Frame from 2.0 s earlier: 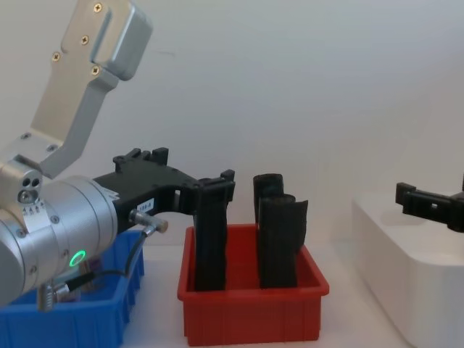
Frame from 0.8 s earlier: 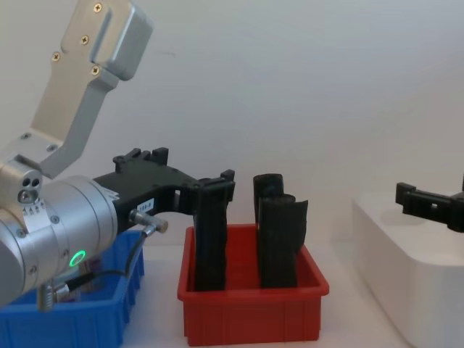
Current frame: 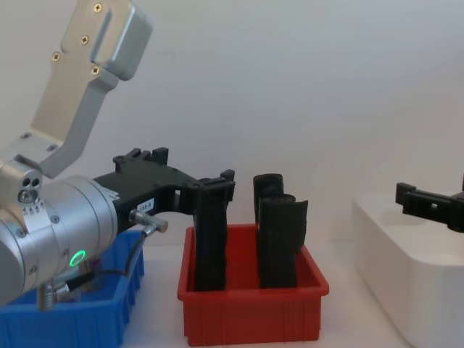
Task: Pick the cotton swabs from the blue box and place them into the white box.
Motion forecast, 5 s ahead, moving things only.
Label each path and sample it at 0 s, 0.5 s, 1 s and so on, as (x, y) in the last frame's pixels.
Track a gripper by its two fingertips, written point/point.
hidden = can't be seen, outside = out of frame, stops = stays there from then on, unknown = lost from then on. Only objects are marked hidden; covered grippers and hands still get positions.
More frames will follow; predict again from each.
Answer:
swab jar with light blue lid: (59, 293) (59, 293) (59, 293) (59, 293) (59, 293) (59, 293) (59, 293) (59, 293) (59, 291) (69, 268) (93, 230)
left gripper: (229, 182)/(162, 157) (215, 183)/(150, 160) (176, 199)/(114, 181) (137, 218)/(77, 204) (107, 237)/(48, 227) (94, 251)/(36, 243) (90, 261)/(36, 254) (86, 268)/(40, 262) (83, 270)/(45, 265) (90, 245)/(57, 241) (116, 204)/(84, 199)

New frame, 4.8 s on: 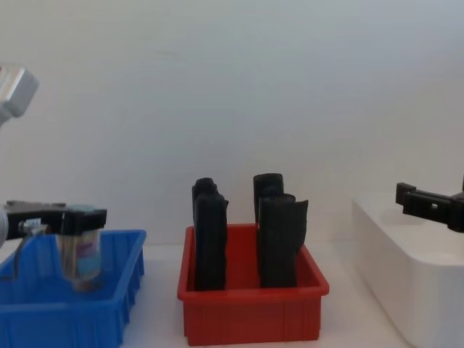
swab jar with light blue lid: (79, 244) (114, 209) (143, 203) (173, 197) (192, 193) (195, 192) (195, 192) (196, 192) (195, 191) (194, 191) (191, 189)
left gripper: (102, 217)/(68, 212) (138, 183)/(107, 178) (168, 173)/(141, 169) (199, 163)/(175, 160) (218, 157)/(197, 155) (221, 156)/(200, 154) stops
right gripper: (402, 194)/(463, 183) (402, 194)/(463, 183) (401, 194)/(463, 183) (401, 194)/(463, 183) (383, 198)/(446, 185) (333, 210)/(396, 192) (266, 223)/(326, 200) (210, 231)/(265, 205) (194, 225)/(243, 202) (179, 218)/(221, 200) (165, 212)/(203, 196)

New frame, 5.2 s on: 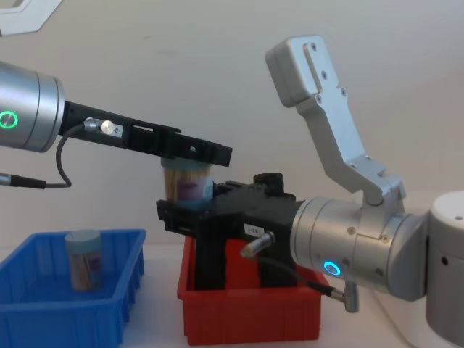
swab jar with light blue lid: (188, 188) (199, 190) (236, 188) (321, 172) (406, 156) (422, 186) (420, 226) (418, 267) stops
left gripper: (228, 157)/(196, 153) (229, 157)/(193, 152) (229, 157)/(193, 152) (229, 157)/(193, 152) (229, 157)/(193, 152) (229, 157)/(193, 152) (229, 157)/(193, 152) (229, 157)/(193, 152) (229, 159)/(191, 154) (230, 175)/(178, 158) (230, 182)/(172, 159)
right gripper: (162, 210)/(201, 194) (174, 212)/(213, 197) (213, 219)/(251, 200) (295, 200)/(336, 186) (376, 181)/(421, 171) (404, 189)/(445, 180) (418, 202)/(455, 195) (432, 216)/(463, 210) (431, 212)/(463, 205) (423, 205)/(463, 196) (408, 197)/(463, 187)

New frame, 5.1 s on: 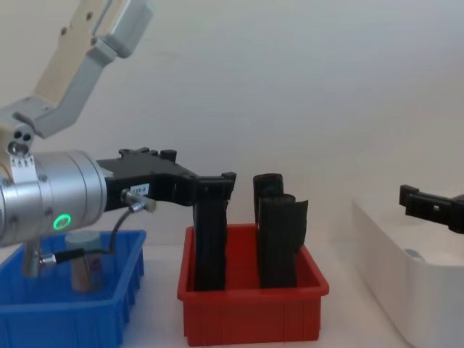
black roll of bags: (279, 246) (279, 246) (279, 246) (279, 246) (279, 246) (279, 246) (279, 246) (279, 246) (278, 245) (280, 239) (297, 208)
right gripper: (405, 196)/(463, 186) (402, 194)/(463, 183) (401, 193)/(463, 182) (394, 195)/(458, 183) (370, 202)/(432, 189) (333, 210)/(389, 196) (294, 217)/(345, 201) (269, 225)/(315, 206) (256, 228)/(295, 211) (256, 220)/(286, 208) (274, 184)/(305, 175)

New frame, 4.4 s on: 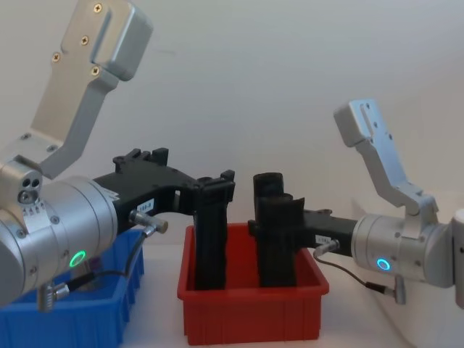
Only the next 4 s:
swab jar with light blue lid: (418, 268) (418, 268) (418, 268) (418, 268) (418, 268) (418, 268) (439, 266) (446, 266) (449, 267)
black roll of bags: (277, 245) (294, 215) (311, 184) (357, 148) (422, 149) (434, 253) hidden hidden hidden
right gripper: (252, 228)/(282, 215) (271, 191)/(301, 181) (289, 155)/(321, 148) (336, 115)/(370, 111) (400, 115)/(438, 111) (415, 132)/(461, 128) stops

